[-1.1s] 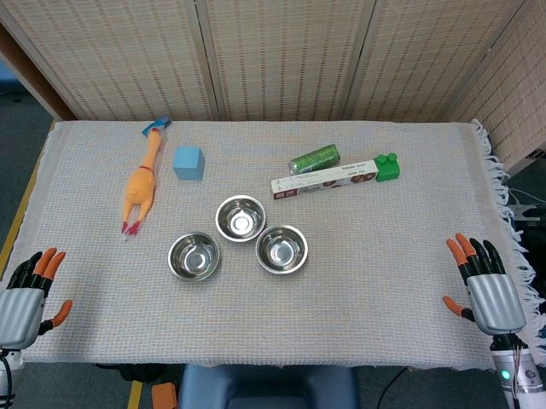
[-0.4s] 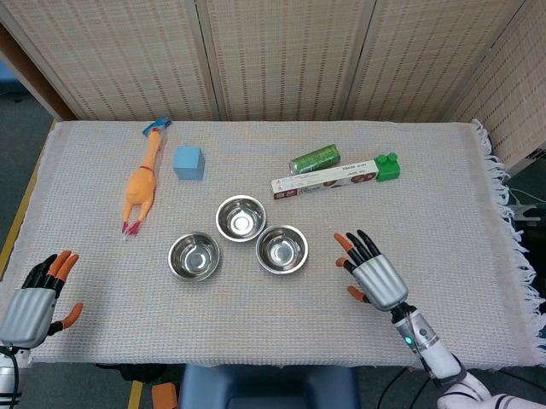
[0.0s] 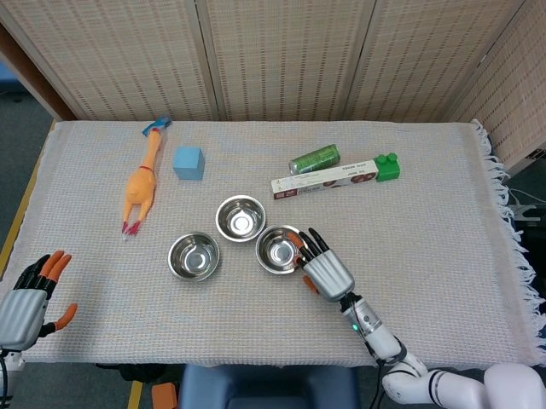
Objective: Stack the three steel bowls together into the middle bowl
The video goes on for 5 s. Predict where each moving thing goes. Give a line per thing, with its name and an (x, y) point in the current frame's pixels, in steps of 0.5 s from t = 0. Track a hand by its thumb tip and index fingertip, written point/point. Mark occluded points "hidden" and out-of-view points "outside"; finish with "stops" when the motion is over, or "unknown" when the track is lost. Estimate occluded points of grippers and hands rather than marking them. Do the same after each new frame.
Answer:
steel bowl: (282, 249) (281, 249) (275, 234) (258, 219) (247, 216) (238, 217) stops
steel bowl: (194, 256) (194, 256) (194, 256) (194, 256) (194, 256) (194, 256) (194, 256) (194, 256) (201, 248) (219, 224) (235, 218)
left robot hand: (75, 305)/(70, 256) (69, 305)/(63, 256) (68, 305)/(62, 256) (68, 306)/(62, 257) (72, 308)/(67, 259) (82, 310)/(80, 262) (164, 325)/(179, 286) (184, 292)/(195, 265) (191, 271)/(194, 257) (206, 246)/(207, 232) (223, 239)/(227, 221)
right robot hand: (305, 278)/(288, 233) (288, 271)/(276, 230) (281, 260)/(268, 212) (262, 244)/(254, 197) (260, 239)/(252, 195) (276, 237)/(263, 195) (428, 287)/(433, 236) (443, 297)/(447, 245) (445, 295)/(448, 243) (447, 294)/(450, 241) (452, 292)/(456, 239)

